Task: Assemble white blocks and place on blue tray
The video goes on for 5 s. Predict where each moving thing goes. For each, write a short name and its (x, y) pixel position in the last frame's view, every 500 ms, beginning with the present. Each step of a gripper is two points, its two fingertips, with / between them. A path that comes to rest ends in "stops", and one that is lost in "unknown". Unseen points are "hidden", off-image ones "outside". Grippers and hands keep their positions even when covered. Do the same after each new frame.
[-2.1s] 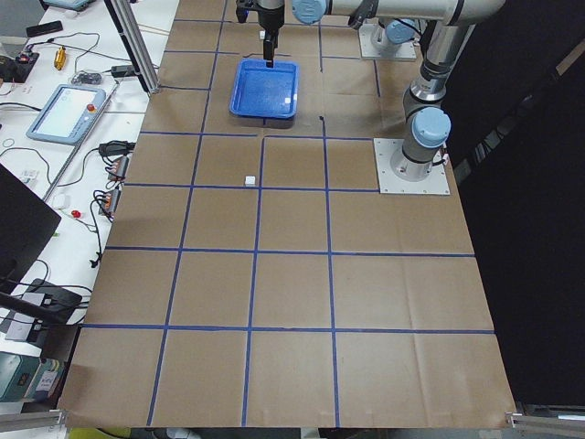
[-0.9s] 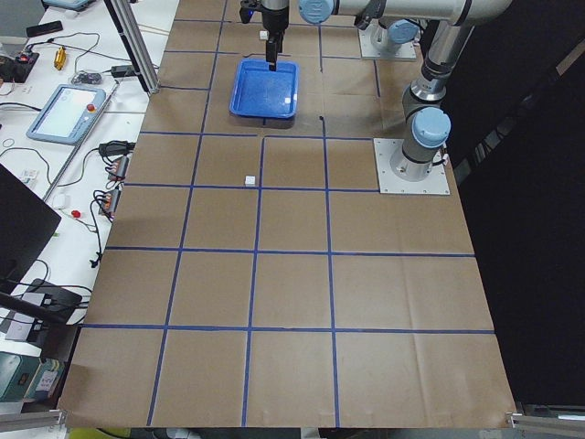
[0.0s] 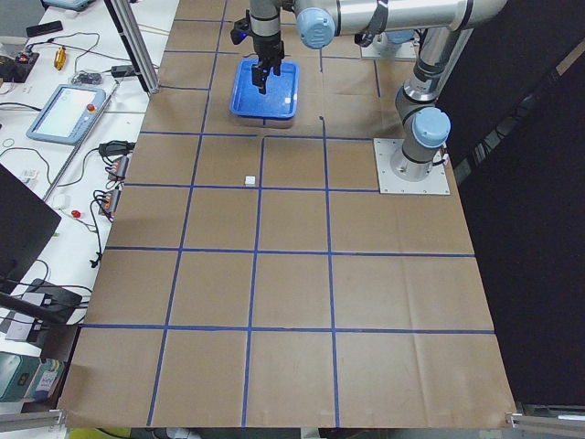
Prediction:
white block: (250, 181) (250, 181) (250, 181) (250, 181) (250, 181) (250, 181) (250, 181) (250, 181) (250, 181) (244, 167) (237, 148)
robot's left gripper: (265, 91)/(277, 74) (261, 115)/(278, 98) (253, 135)/(275, 122) (243, 154)/(268, 147) (236, 165)/(261, 162) (237, 176)/(262, 174) (241, 181)/(265, 179) (243, 182)/(265, 181) (247, 183)/(257, 182) (243, 179)/(253, 179) (234, 155)/(243, 155)
robot's right gripper: outside outside outside outside outside (267, 10)/(248, 10) (270, 28)/(252, 27) (273, 35)/(255, 35) stops

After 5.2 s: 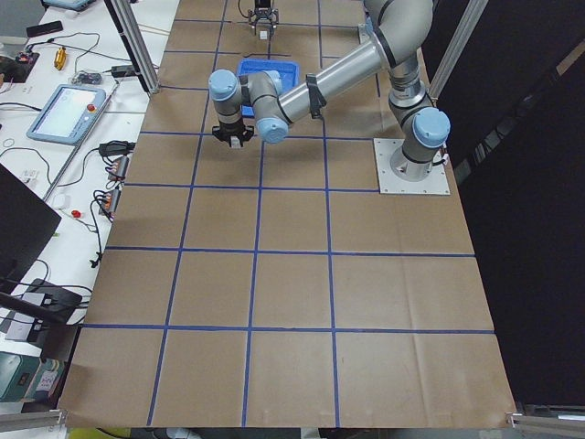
white block: (235, 142) (244, 122) (253, 103) (261, 88) (266, 91) stops
white block: (263, 35) hidden hidden hidden (257, 16) hidden hidden hidden (261, 40) (263, 55) (265, 67)
robot's left gripper: (233, 144)/(242, 144) (240, 115)/(249, 115) (249, 96)/(257, 95) (258, 92)/(266, 92) (264, 94)/(271, 93) (265, 96)/(274, 95) (259, 93)/(278, 92) (259, 88)/(281, 84) (271, 79)/(295, 71) (277, 77)/(299, 66) (281, 74)/(295, 59)
robot's right gripper: (273, 36)/(258, 36) (271, 37)/(260, 37) (268, 37)/(261, 37) (265, 28)/(258, 28) (263, 21)/(255, 20) (262, 20)/(255, 20) (263, 21)/(255, 21) (264, 29)/(257, 28) (266, 45)/(258, 45) (269, 65)/(261, 64) (271, 76)/(263, 76)

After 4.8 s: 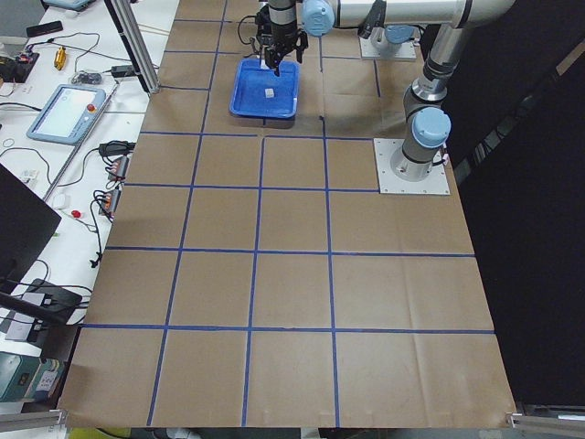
white block: (264, 64) (266, 73) (268, 82) (269, 87) stops
robot's left gripper: (280, 74)/(298, 61) (280, 76)/(288, 59) (278, 75)/(283, 57) (277, 75)/(282, 58) (276, 75)/(281, 58) (276, 75)/(282, 58) (276, 76)/(282, 58) (276, 75)/(281, 58) (273, 75)/(279, 57) stops
robot's right gripper: (271, 72)/(264, 71) (271, 82)/(263, 81) (272, 86)/(265, 85) (275, 90)/(268, 89) stops

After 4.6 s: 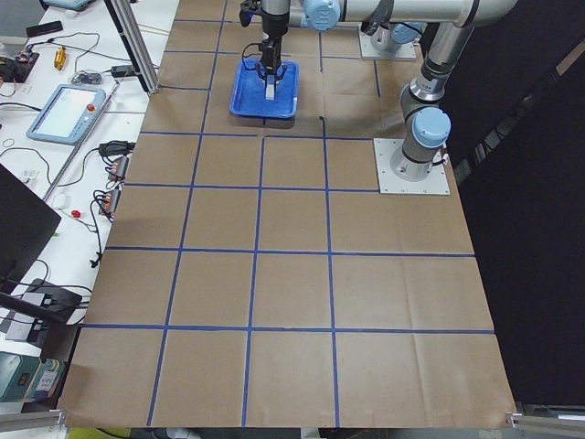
robot's right gripper: (275, 91)/(268, 91) (276, 92)/(268, 92) (280, 90)/(263, 89) (274, 83)/(255, 81) (272, 67)/(253, 64) (271, 52)/(253, 49) (271, 37)/(253, 33) (270, 15)/(257, 7) outside outside outside

